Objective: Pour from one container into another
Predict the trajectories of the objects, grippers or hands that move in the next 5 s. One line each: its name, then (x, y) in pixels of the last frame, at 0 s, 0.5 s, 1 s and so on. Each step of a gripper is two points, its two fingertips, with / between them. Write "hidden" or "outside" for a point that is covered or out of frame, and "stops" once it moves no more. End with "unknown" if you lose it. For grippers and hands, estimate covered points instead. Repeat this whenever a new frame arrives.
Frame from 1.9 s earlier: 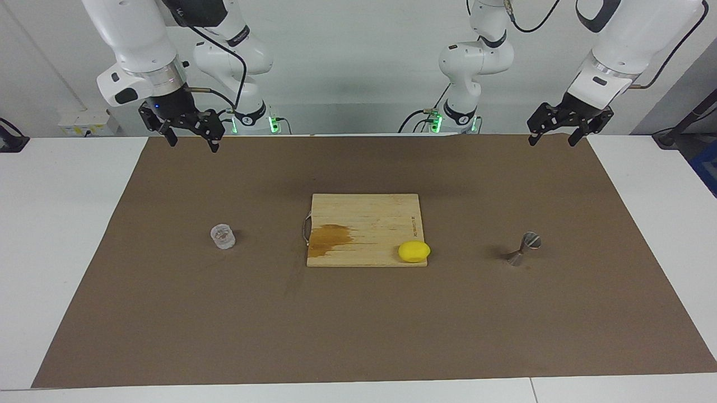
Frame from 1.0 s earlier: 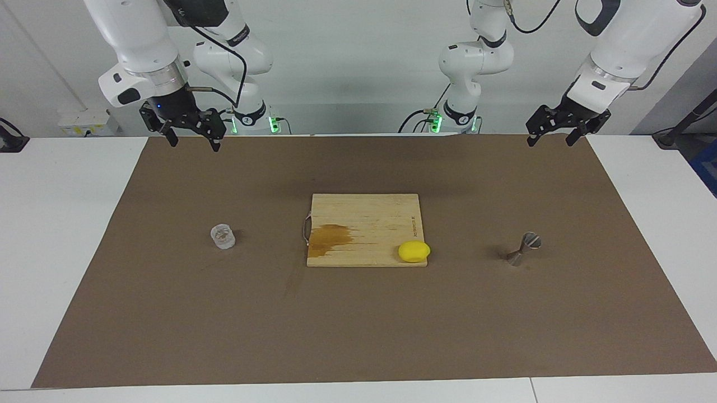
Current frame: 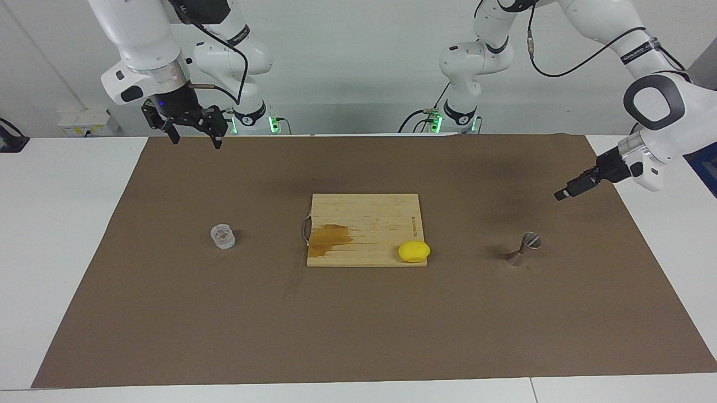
metal jigger: (524, 249) (524, 249) (524, 249) (524, 249) (524, 249) (524, 249) (524, 249) (523, 250) (508, 245) (465, 229) (396, 221)
robot's left gripper: (558, 197)/(569, 186) (568, 213)/(552, 193) (565, 232)/(538, 210) (556, 242)/(528, 220) (550, 247)/(520, 226) (546, 248)/(519, 229) (539, 246)/(523, 235) (539, 246)/(523, 235) (526, 242)/(511, 230) (481, 224)/(468, 208) (388, 207)/(379, 191)

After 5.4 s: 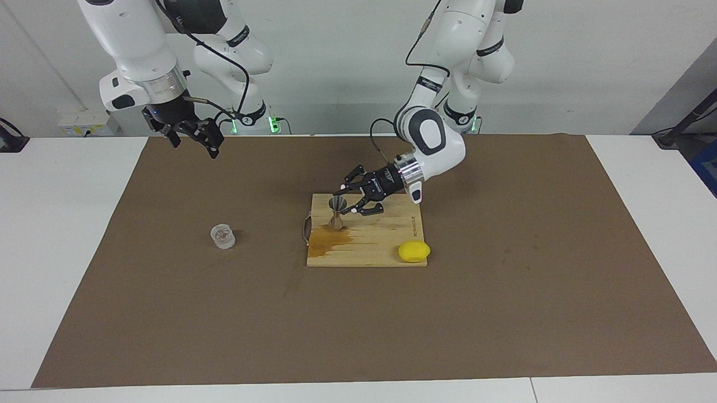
small clear cup: (223, 236) (223, 236) (223, 236) (223, 236) (223, 236) (223, 236) (223, 236) (224, 234) (232, 230) (270, 218) (297, 215)
robot's left gripper: (342, 213)/(335, 198) (342, 220)/(334, 205) (342, 222)/(335, 207) (347, 226)/(335, 202) (349, 227)/(335, 198) (363, 209)/(347, 182) (432, 226)/(417, 206) (489, 236)/(476, 220) (562, 225)/(551, 210) (553, 216)/(563, 203) (535, 188)/(566, 184)
robot's right gripper: (178, 145)/(214, 155) (183, 154)/(203, 175) (193, 183)/(203, 208) (200, 210)/(203, 236) (206, 224)/(209, 249) (215, 226)/(219, 250) (223, 225)/(226, 249) (227, 232)/(229, 245) (235, 229)/(236, 243) (274, 215)/(275, 230) (298, 214)/(299, 230)

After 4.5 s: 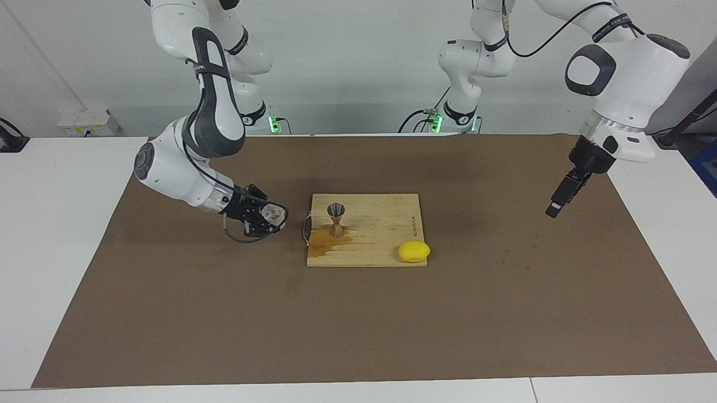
small clear cup: (273, 217) (300, 215) (312, 214) (321, 213) (323, 213) (322, 214) (319, 215) (318, 215) (318, 213) (320, 210) (322, 207)
robot's left gripper: (553, 213)/(566, 200) (532, 186)/(563, 181) (533, 143)/(570, 142) (540, 136)/(578, 136) (545, 131)/(581, 132) (544, 130)/(580, 131) (540, 131)/(576, 133) (544, 135)/(581, 136) stops
robot's right gripper: (276, 215)/(277, 230) (300, 214)/(301, 230) (313, 213)/(314, 228) (314, 213)/(316, 228) (313, 214)/(316, 228) (313, 214)/(318, 227) (316, 213)/(322, 226) (315, 213)/(322, 226) (314, 213)/(322, 225) (317, 209)/(324, 221) (320, 206)/(326, 219)

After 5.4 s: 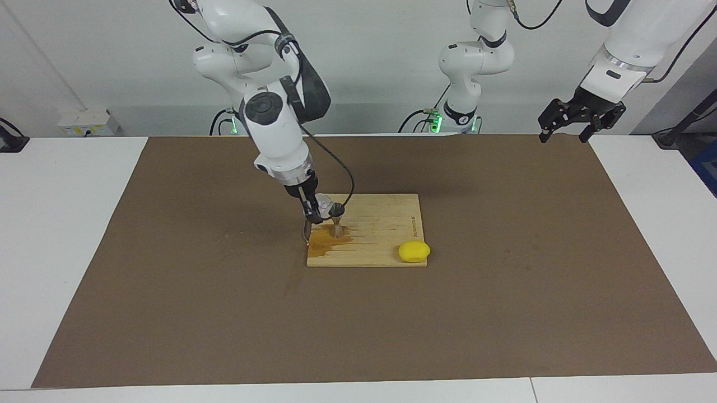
small clear cup: (323, 206) (288, 216) (255, 226) (239, 230) (231, 232) stops
robot's right gripper: (316, 207)/(319, 222) (287, 218)/(287, 233) (253, 224)/(252, 239) (238, 230)/(237, 244) (236, 232)/(234, 246) (233, 226)/(229, 250) (218, 214)/(214, 238) (205, 207)/(225, 221) (192, 187)/(226, 194) (172, 150)/(211, 156) (175, 142)/(215, 146)

